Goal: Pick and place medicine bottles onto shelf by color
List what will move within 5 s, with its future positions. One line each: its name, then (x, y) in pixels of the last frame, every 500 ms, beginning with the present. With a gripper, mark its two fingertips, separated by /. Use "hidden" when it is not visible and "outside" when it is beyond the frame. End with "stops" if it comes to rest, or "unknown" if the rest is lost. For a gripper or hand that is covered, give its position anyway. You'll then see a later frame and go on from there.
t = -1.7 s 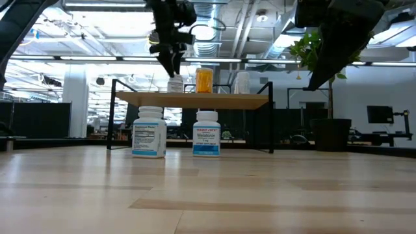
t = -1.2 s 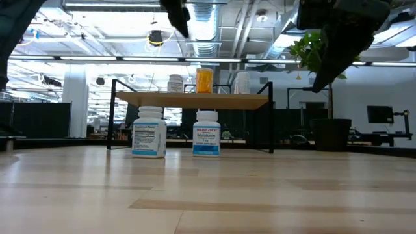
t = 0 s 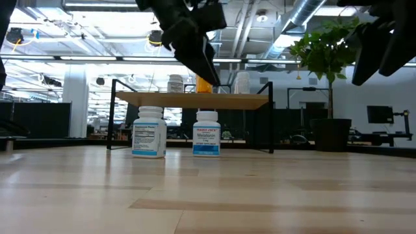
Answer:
white melatonin bottle with blue label: (207, 134) (207, 134) (204, 134) (201, 127) (195, 99) (186, 90) (176, 80) stops
robot's left gripper: (217, 84)/(212, 83) (215, 104)/(210, 104) (210, 123)/(205, 125) (199, 129)/(196, 131) (188, 82)/(185, 78) (168, 47)/(167, 46) (171, 72)/(170, 72) (171, 78)/(170, 79) (172, 78)/(170, 79) (174, 55)/(173, 56) (151, 36)/(144, 23)

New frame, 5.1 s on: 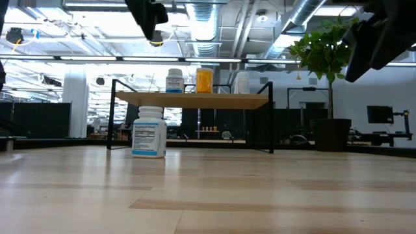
white melatonin bottle with blue label: (149, 132) (149, 132) (145, 132) (127, 132) (128, 132) (137, 132) (150, 133) (150, 133) (153, 133) stops
robot's left gripper: (149, 40)/(141, 28) (188, 88)/(186, 90) (168, 111)/(169, 116) (120, 108)/(115, 114) (95, 105)/(99, 111) (123, 114)/(125, 124) (115, 110)/(118, 117) (137, 110)/(144, 112) (144, 112)/(156, 113) (151, 117)/(164, 117) (154, 118)/(162, 118)
robot's right gripper: (373, 70)/(349, 83) (370, 64)/(346, 80) (368, 66)/(344, 80) (368, 66)/(345, 80) (368, 66)/(344, 80) (372, 65)/(345, 79) (373, 66)/(346, 80) (374, 68)/(347, 81) (378, 73)/(349, 83) (379, 74)/(351, 84) (380, 76)/(352, 85)

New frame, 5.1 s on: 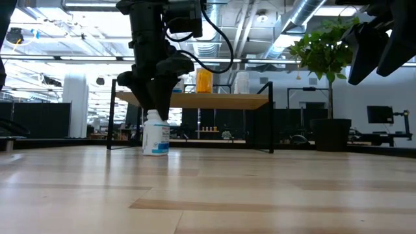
white melatonin bottle with blue label: (156, 133) (145, 98) (164, 60) (171, 70) (174, 76) (175, 76) (171, 78) stops
robot's left gripper: (154, 118)/(162, 118) (146, 79)/(147, 77) (167, 50)/(160, 50) (175, 58)/(168, 58) (176, 65)/(169, 65) (177, 64)/(171, 65) (178, 64)/(167, 65) (180, 56)/(169, 60) (164, 57)/(152, 52) (161, 76)/(151, 72) (165, 75)/(156, 76)
robot's right gripper: (380, 76)/(352, 85) (380, 76)/(352, 85) (375, 73)/(348, 84) (368, 64)/(342, 79) stops

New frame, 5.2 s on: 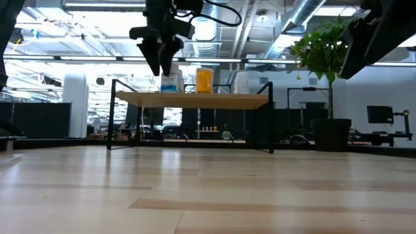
robot's left gripper: (165, 75)/(156, 76) (173, 74)/(167, 75) (179, 66)/(173, 65) (148, 41)/(141, 33) (128, 18)/(122, 1) (122, 40)/(115, 25) (118, 56)/(110, 43) (110, 45)/(95, 32) (107, 57)/(92, 48) stops
robot's right gripper: (366, 63)/(343, 79) (366, 63)/(343, 79) (366, 62)/(343, 79) (351, 61)/(331, 77) outside outside/(342, 8) (359, 22)/(330, 43) (341, 46)/(322, 66) stops

